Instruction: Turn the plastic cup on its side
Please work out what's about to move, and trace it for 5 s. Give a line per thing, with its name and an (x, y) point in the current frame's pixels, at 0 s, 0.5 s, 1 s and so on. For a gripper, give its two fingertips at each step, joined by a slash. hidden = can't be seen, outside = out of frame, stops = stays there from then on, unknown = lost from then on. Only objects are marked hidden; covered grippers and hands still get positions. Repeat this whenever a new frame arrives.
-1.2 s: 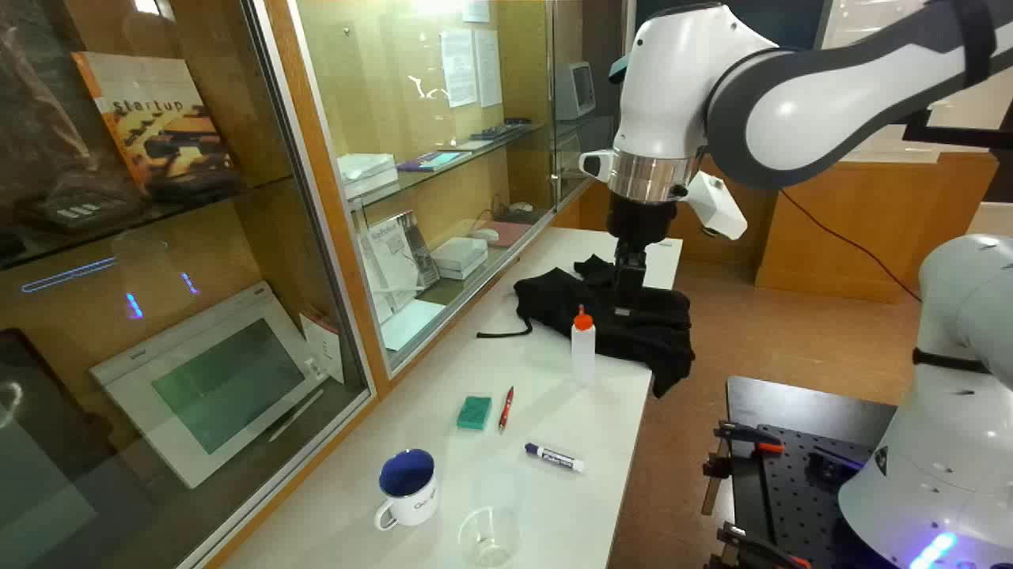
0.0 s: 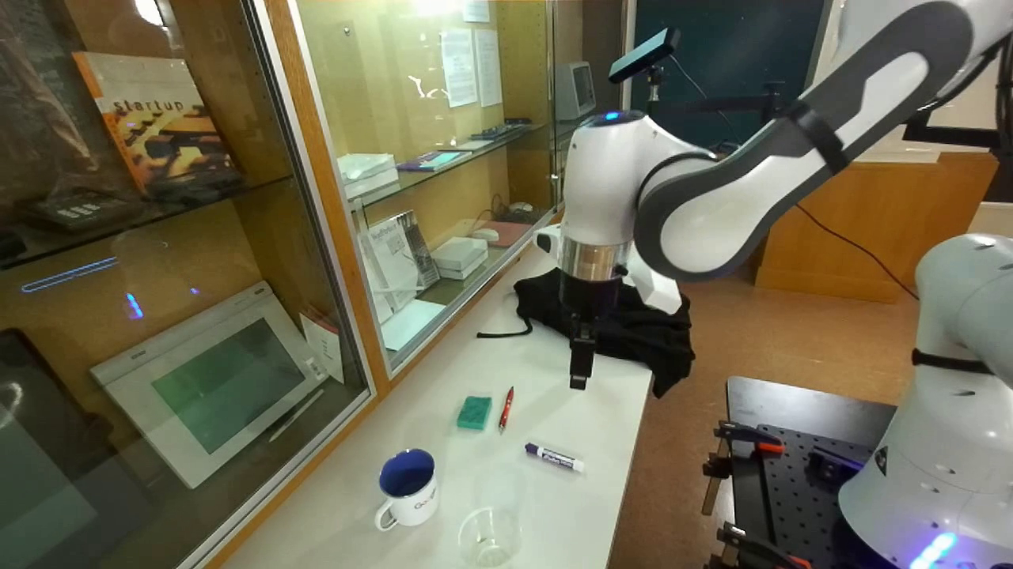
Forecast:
gripper: (578, 345)/(576, 384) (541, 406)/(541, 449) (512, 455)/(517, 507) (512, 459)/(517, 512) (496, 509)/outside (490, 530)/outside (487, 542)/outside (476, 567)/outside outside outside outside

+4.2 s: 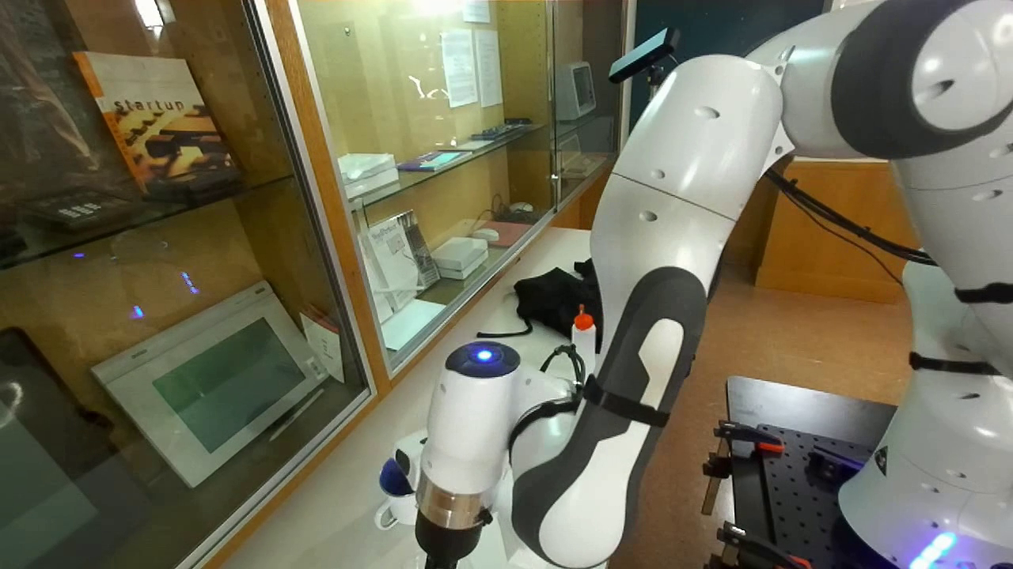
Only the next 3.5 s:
gripper: outside outside (454, 541)/(454, 544) (481, 543)/(480, 545) (495, 542)/(494, 546) (494, 523)/(491, 549) (503, 506)/(502, 546) (530, 469)/(526, 515)

